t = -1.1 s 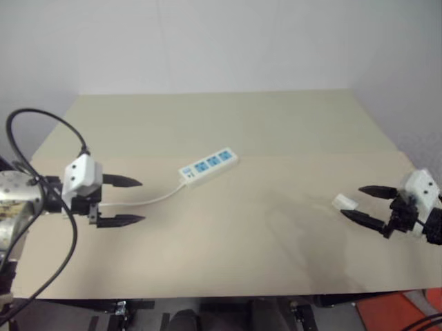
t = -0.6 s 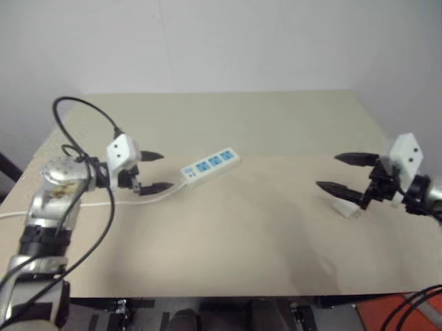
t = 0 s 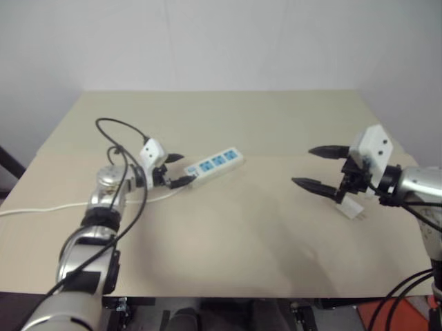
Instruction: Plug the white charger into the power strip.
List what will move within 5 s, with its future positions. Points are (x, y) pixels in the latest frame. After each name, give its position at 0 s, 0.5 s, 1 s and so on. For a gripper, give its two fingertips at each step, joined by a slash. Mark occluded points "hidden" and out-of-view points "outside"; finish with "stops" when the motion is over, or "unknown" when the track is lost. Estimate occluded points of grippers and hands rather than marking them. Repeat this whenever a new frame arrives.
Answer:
white power strip with blue sockets: (214, 166) (214, 166) (217, 168) (227, 188) (233, 211) (231, 211) (234, 209) (237, 211) (242, 212) (246, 212) (249, 213)
left gripper: (184, 156)/(196, 177) (187, 165)/(200, 184) (192, 169)/(205, 186) (198, 183)/(207, 205) (206, 200)/(210, 226) (211, 199)/(212, 225) (216, 198)/(218, 223) (216, 200)/(220, 224) (222, 200)/(225, 224) (225, 201)/(229, 225) (228, 201)/(232, 226)
right gripper: (308, 151)/(291, 179) (303, 155)/(288, 184) (310, 160)/(294, 189) (319, 164)/(302, 193) (323, 162)/(306, 191) (325, 159)/(307, 188) (329, 158)/(311, 186) (342, 148)/(321, 172) (357, 152)/(336, 168) (351, 174)/(335, 190) (345, 196)/(334, 211)

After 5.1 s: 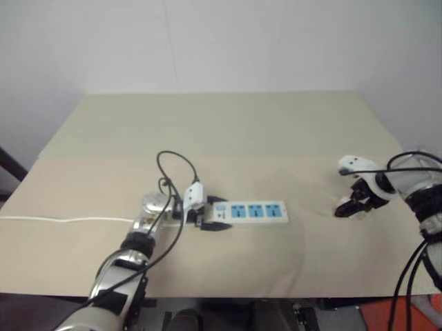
white power strip with blue sockets: (250, 213) (248, 213) (245, 212) (242, 212) (238, 214) (237, 217) (240, 221) (237, 222) (232, 223) (233, 222) (233, 218)
white charger: (352, 208) (322, 196) (284, 181) (248, 173) (221, 195) (219, 200) (226, 208) (226, 210) (220, 210) (220, 210) (221, 207)
left gripper: (229, 201)/(233, 226) (226, 201)/(231, 226) (224, 200)/(228, 225) (221, 200)/(225, 225) (216, 202)/(221, 227) (215, 204)/(220, 229) (217, 209)/(222, 235) (214, 210)/(219, 236) (210, 211)/(214, 237) (210, 211)/(215, 237) (212, 207)/(214, 233)
right gripper: (343, 201)/(334, 215) (311, 191)/(305, 200) (274, 174)/(270, 181) (240, 166)/(236, 172) (216, 186)/(210, 196) (213, 192)/(208, 202) (220, 200)/(216, 211) (220, 201)/(216, 214) (214, 202)/(211, 214) (224, 202)/(221, 221) (261, 195)/(258, 220)

